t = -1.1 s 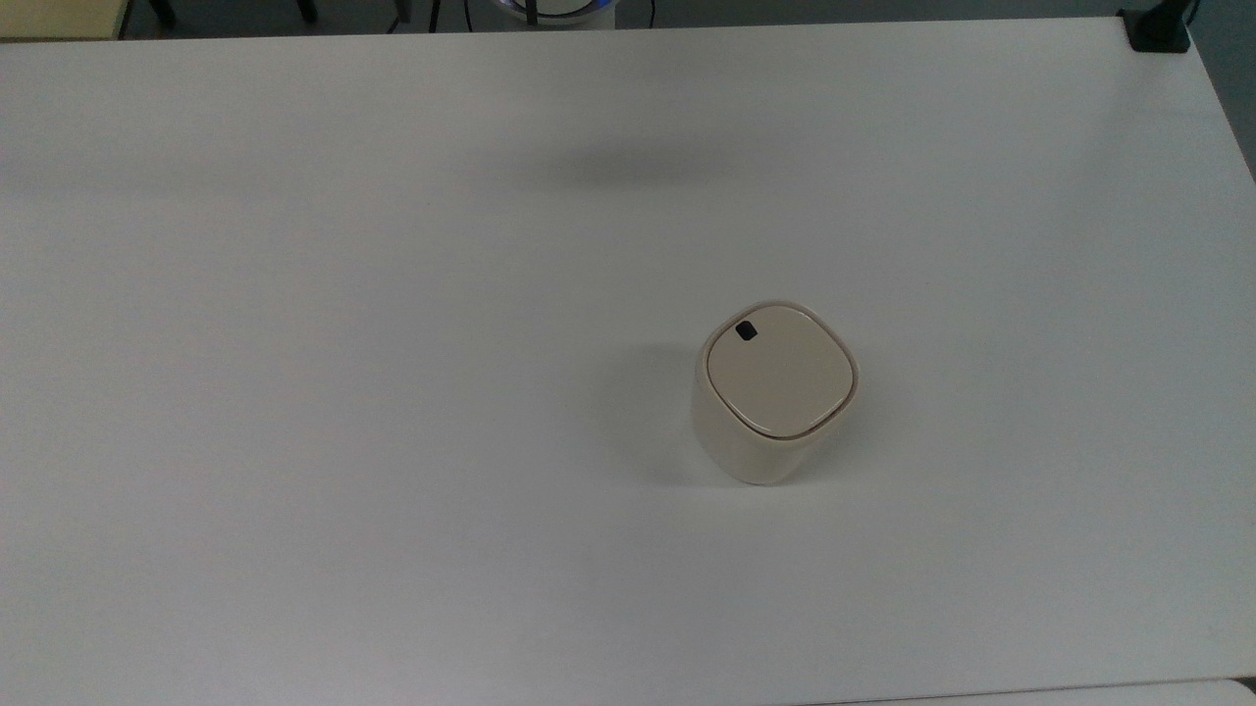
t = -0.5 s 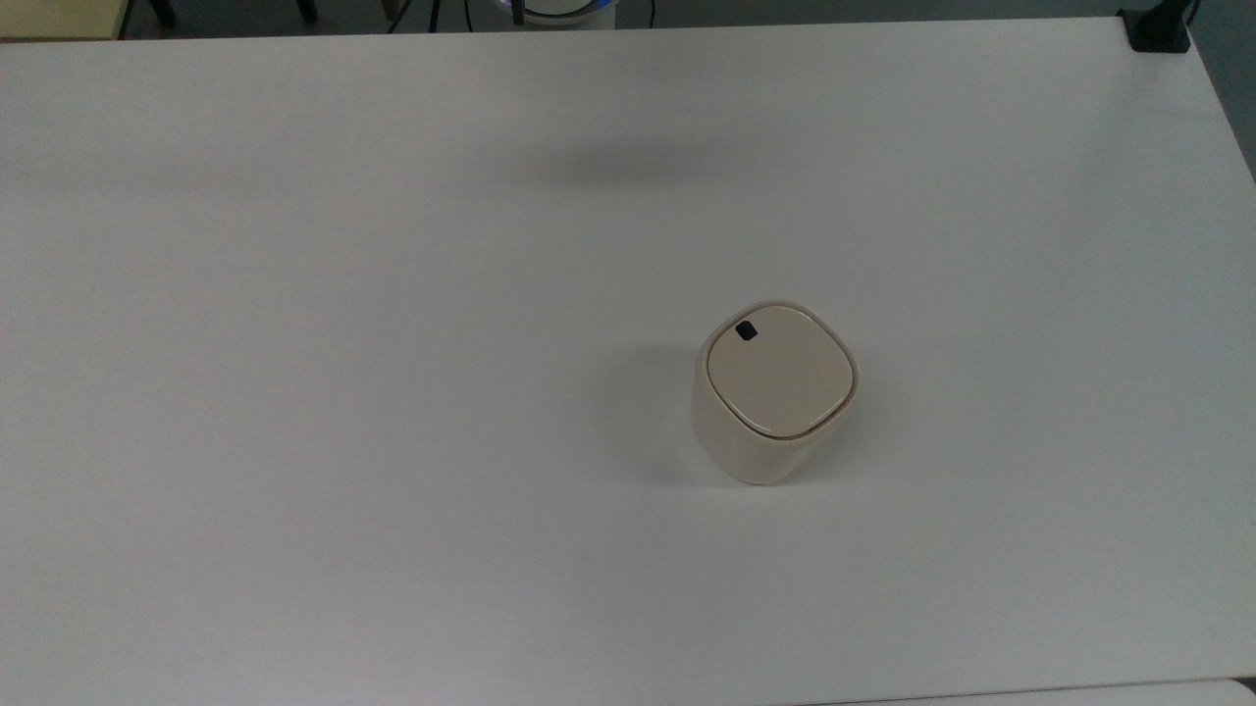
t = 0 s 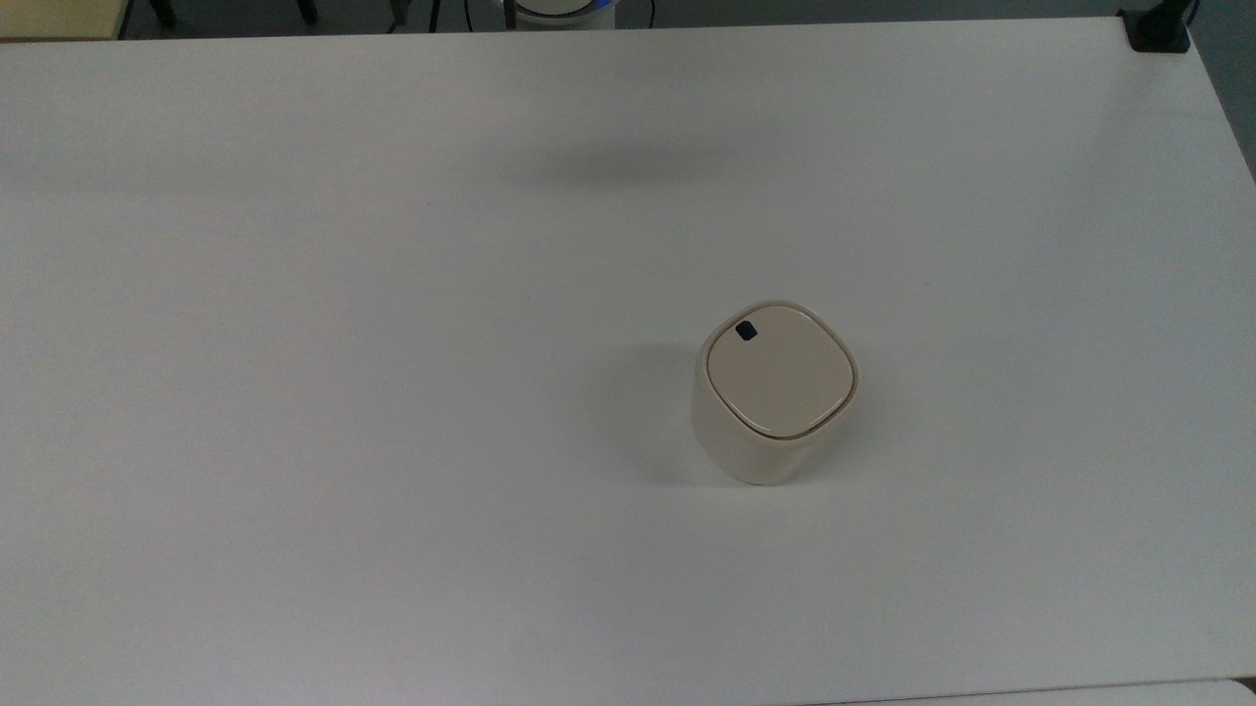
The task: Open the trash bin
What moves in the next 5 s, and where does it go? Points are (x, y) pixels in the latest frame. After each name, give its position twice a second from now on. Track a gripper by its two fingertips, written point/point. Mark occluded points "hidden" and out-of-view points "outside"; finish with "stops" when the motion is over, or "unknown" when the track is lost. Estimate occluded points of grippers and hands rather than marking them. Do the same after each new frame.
beige trash bin lid: (779, 371) (779, 371) (779, 371) (779, 371) (779, 371) (779, 371) (779, 371) (780, 371) (790, 375) (826, 384) (826, 384)
gripper: (407, 18)/(506, 22) (449, 29)/(467, 30) (463, 33)/(463, 33) (516, 77)/(517, 77) (655, 178)/(656, 178) (732, 289)/(733, 289) (759, 327)/(760, 326) (760, 340)/(761, 339) (771, 334)/(772, 334) (666, 241)/(667, 241) (506, 122)/(508, 122)

